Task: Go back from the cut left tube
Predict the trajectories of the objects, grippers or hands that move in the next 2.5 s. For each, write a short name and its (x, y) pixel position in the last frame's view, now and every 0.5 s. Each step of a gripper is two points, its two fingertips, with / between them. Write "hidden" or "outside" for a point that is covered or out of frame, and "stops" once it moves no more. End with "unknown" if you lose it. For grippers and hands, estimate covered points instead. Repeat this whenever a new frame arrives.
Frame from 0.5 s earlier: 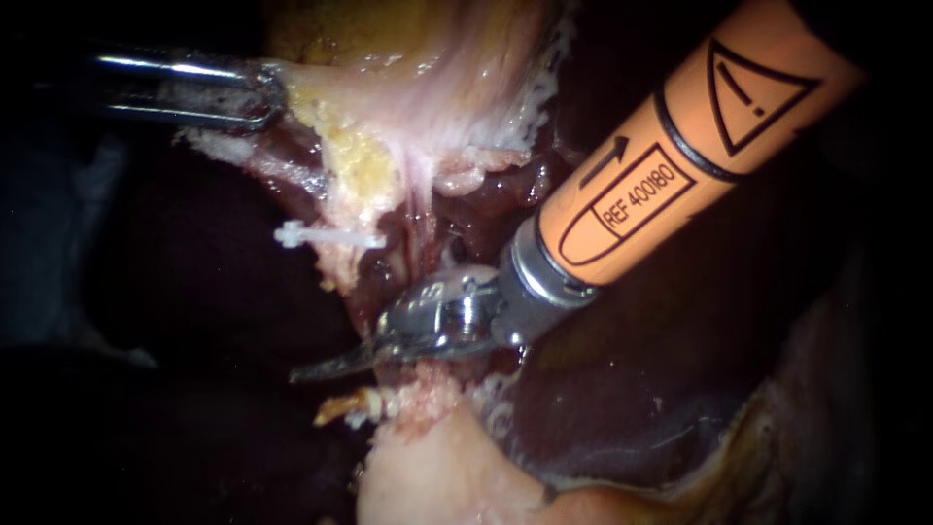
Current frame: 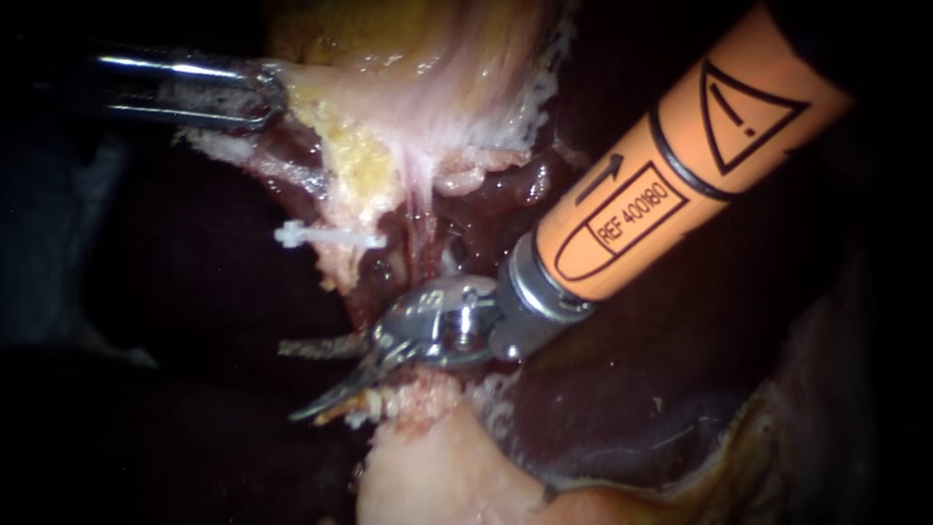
yellowish gallbladder: (405, 90) (405, 90) (407, 91) (417, 92) (427, 93) (433, 93)
left grasper forceps: (286, 76)/(281, 114) (284, 76)/(280, 114) (287, 77)/(283, 115) (311, 83)/(306, 121) (334, 90)/(329, 126) (348, 93)/(343, 130)
right surgical scissors: (278, 349)/(290, 419) (331, 336)/(341, 413) (473, 294)/(484, 387) (518, 274)/(529, 368) (563, 254)/(574, 348) (590, 242)/(601, 337)

